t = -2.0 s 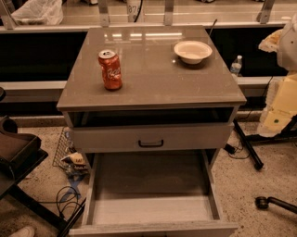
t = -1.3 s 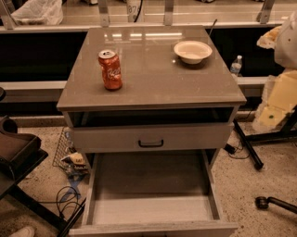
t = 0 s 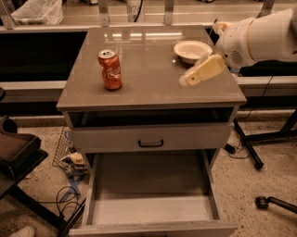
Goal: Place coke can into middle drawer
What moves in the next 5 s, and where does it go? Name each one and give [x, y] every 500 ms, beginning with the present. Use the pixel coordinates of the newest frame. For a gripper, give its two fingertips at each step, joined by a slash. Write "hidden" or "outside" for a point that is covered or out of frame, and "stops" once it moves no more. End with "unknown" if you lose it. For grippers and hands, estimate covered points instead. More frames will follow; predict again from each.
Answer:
robot gripper: [183, 81]/[214, 26] [167, 69]/[206, 23] [160, 65]/[201, 20] [149, 66]/[188, 21] [124, 69]/[161, 26] [108, 75]/[144, 35] [96, 82]/[132, 47] [94, 76]/[118, 53] [97, 70]/[109, 57] [96, 70]/[107, 57] [98, 70]/[110, 55]

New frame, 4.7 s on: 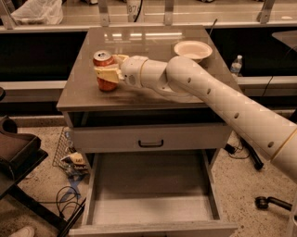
red coke can: [105, 71] [110, 68] [105, 87] [110, 114] [141, 140] [165, 138] [173, 142] [184, 150] [183, 161] [171, 173] [152, 189]
robot gripper: [96, 70]/[107, 57] [99, 69]/[112, 53] [92, 90]/[110, 70] [96, 119]/[115, 97] [129, 146]/[146, 123] [157, 143]/[169, 123] [168, 149]/[175, 128] [181, 159]/[184, 135] [180, 171]/[183, 145] [167, 183]/[171, 158] [149, 199]/[152, 175]

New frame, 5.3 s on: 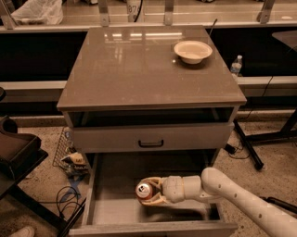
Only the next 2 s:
red coke can: [145, 193] [147, 195] [146, 197] [147, 197] [149, 199]
robot gripper: [142, 202]/[143, 181] [144, 205]/[144, 184] [144, 206]/[143, 185] [145, 210]/[143, 182] [148, 222]/[145, 173]

